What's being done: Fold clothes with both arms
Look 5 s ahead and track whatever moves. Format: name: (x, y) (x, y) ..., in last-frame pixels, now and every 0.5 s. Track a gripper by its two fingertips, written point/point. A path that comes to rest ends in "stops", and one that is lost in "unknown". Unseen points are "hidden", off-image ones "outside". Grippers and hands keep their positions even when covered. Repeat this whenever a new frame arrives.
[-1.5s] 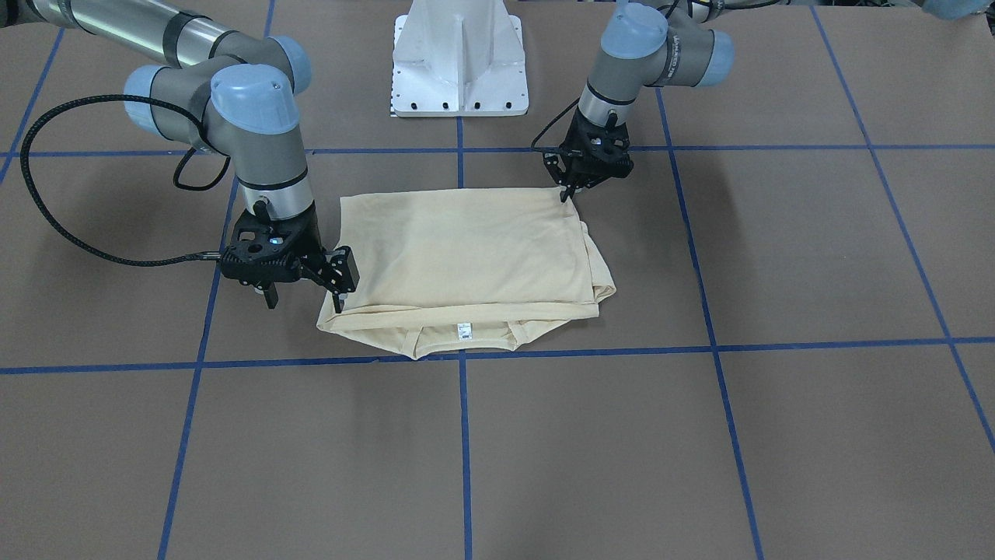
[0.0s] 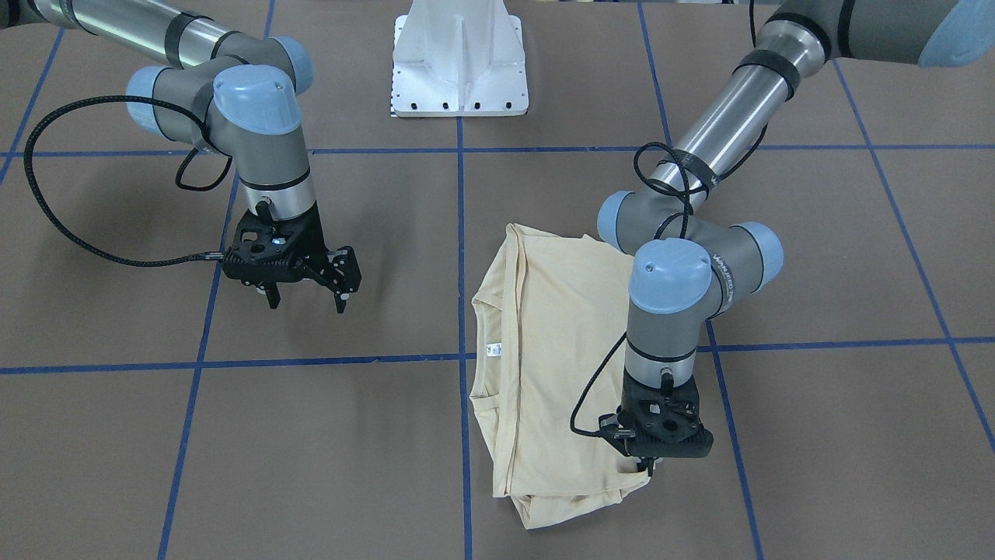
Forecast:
cream T-shirt: (560, 373) (568, 380) (576, 386) (580, 389) (580, 389) (580, 389) (580, 389) (580, 389) (567, 381) (540, 362) (505, 338)
robot's left gripper: (646, 469)/(646, 469) (684, 497)/(663, 494) (736, 469)/(670, 453) (743, 460)/(675, 444) (747, 454)/(679, 439) (751, 448)/(683, 434) stops
robot's right gripper: (340, 310)/(279, 306) (347, 308)/(287, 304) (435, 313)/(379, 302) (495, 308)/(452, 295) (484, 305)/(466, 300) (493, 314)/(475, 310) (494, 320)/(476, 316) (493, 319)/(483, 317) (484, 313)/(484, 313) (414, 285)/(414, 285) (410, 267)/(403, 267)

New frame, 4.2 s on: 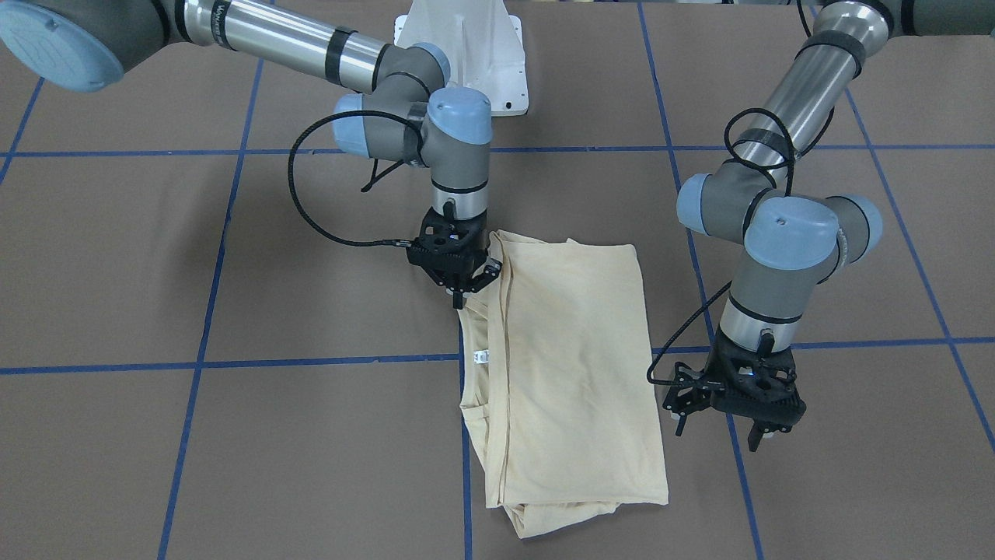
cream T-shirt: (563, 378) (527, 353) (505, 338) stops
robot's left gripper: (747, 446)/(680, 432) (746, 446)/(679, 431) (746, 446)/(678, 431) (747, 444)/(679, 429) (746, 444)/(679, 429) (745, 443)/(678, 428) (744, 443)/(677, 428) (721, 410)/(657, 396) (659, 270)/(606, 256) (609, 221)/(563, 214) (584, 226)/(558, 224)
robot's right gripper: (461, 306)/(461, 306) (404, 275)/(404, 275) (424, 267)/(399, 265) (462, 270)/(408, 262) (455, 276)/(403, 265) (402, 266)/(349, 257) (352, 258)/(294, 252) (390, 258)/(331, 255) (384, 242)/(326, 241) stops

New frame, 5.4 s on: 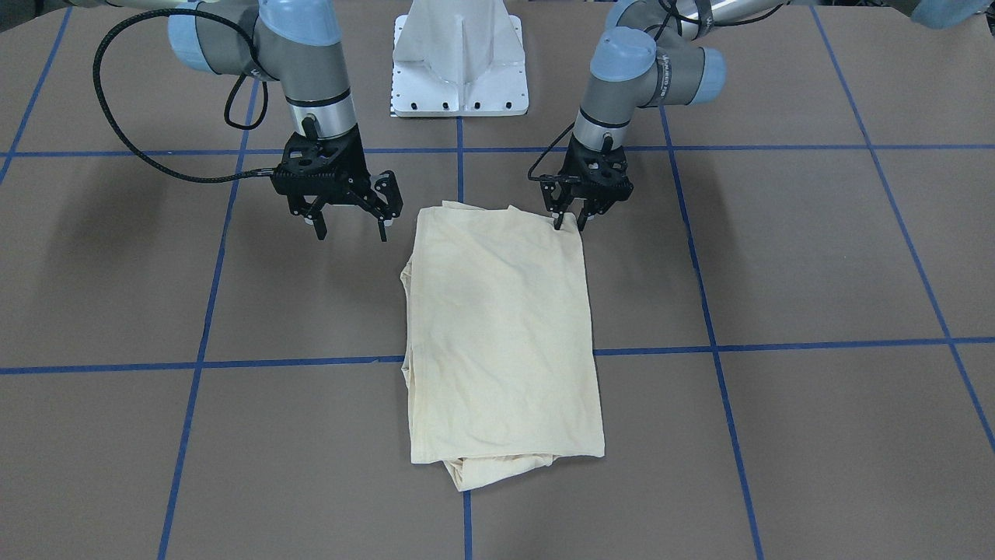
robot's right gripper: (383, 239)/(326, 238) (384, 238)/(327, 237) (401, 244)/(347, 239) (430, 275)/(386, 269) (430, 278)/(395, 273) (420, 276)/(411, 274) (421, 273)/(413, 272) (424, 272)/(412, 271) (425, 271)/(413, 270) (426, 269)/(414, 268) (420, 264)/(418, 264)

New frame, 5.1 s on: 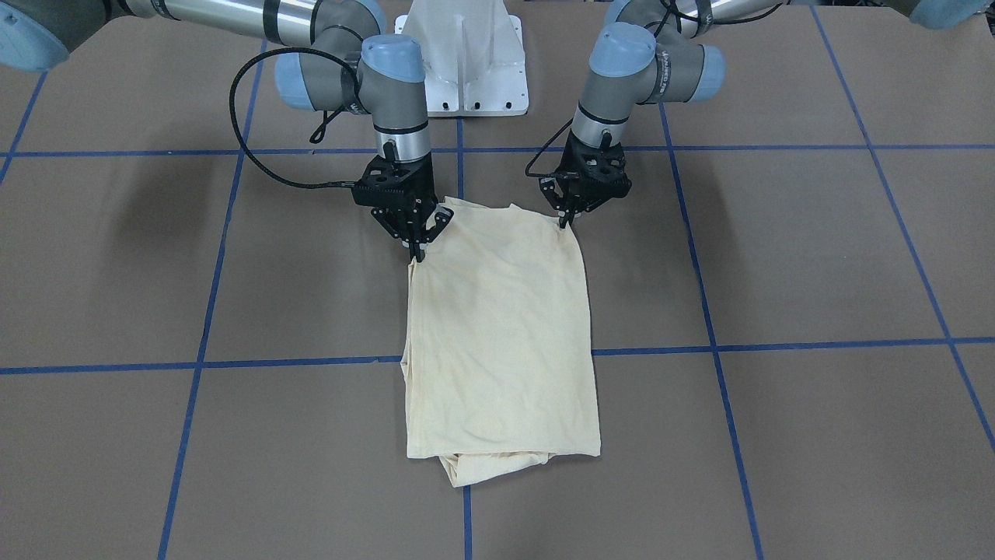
cream T-shirt: (501, 336) (491, 306) (481, 275) (471, 246) (471, 265) (471, 283) (470, 300) stops
robot's left gripper: (564, 226)/(563, 226) (544, 192)/(542, 192) (525, 116)/(523, 115) (532, 137)/(531, 136) (537, 176)/(535, 176) (551, 239)/(550, 239) (560, 288)/(558, 288) (585, 304)/(559, 304) (675, 332)/(613, 317) (697, 337)/(634, 320) (697, 337)/(634, 320)
robot's right gripper: (419, 260)/(417, 260) (411, 211)/(409, 210) (400, 174)/(398, 174) (393, 194)/(391, 194) (396, 228)/(393, 228) (396, 270)/(394, 269) (393, 305)/(390, 304) (401, 313)/(374, 309) (458, 277)/(400, 269) (504, 257)/(450, 243) (509, 265)/(459, 249)

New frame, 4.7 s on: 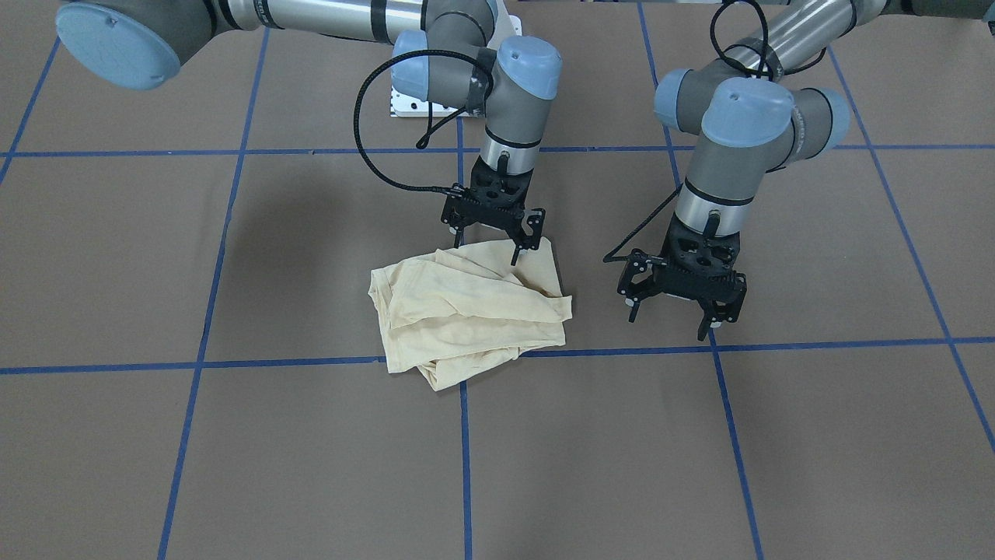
cream T-shirt: (471, 306) (471, 306) (471, 306) (471, 306) (471, 306) (471, 306) (471, 306) (471, 306) (471, 306) (463, 320) (455, 334)
robot's right gripper: (511, 261)/(459, 246) (507, 265)/(461, 250) (492, 268)/(471, 261) (480, 304)/(458, 298) (445, 381)/(424, 376) (487, 361)/(442, 351) (487, 306)/(445, 293) (471, 304)/(435, 292) (453, 316)/(430, 309) (407, 382)/(407, 382) (437, 410)/(409, 404)

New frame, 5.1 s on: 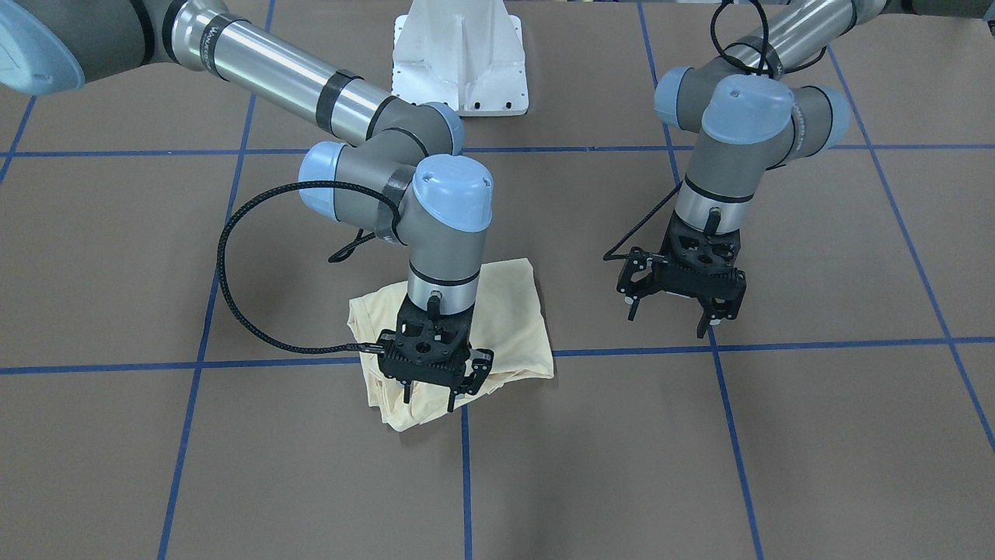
robot's left gripper: (696, 335)/(634, 318) (704, 312)/(642, 294) (805, 251)/(734, 234) outside/(927, 197) outside outside outside outside stops
robot's right gripper: (447, 407)/(411, 400) (420, 372)/(352, 363) (208, 288)/(130, 292) outside outside outside outside outside stops

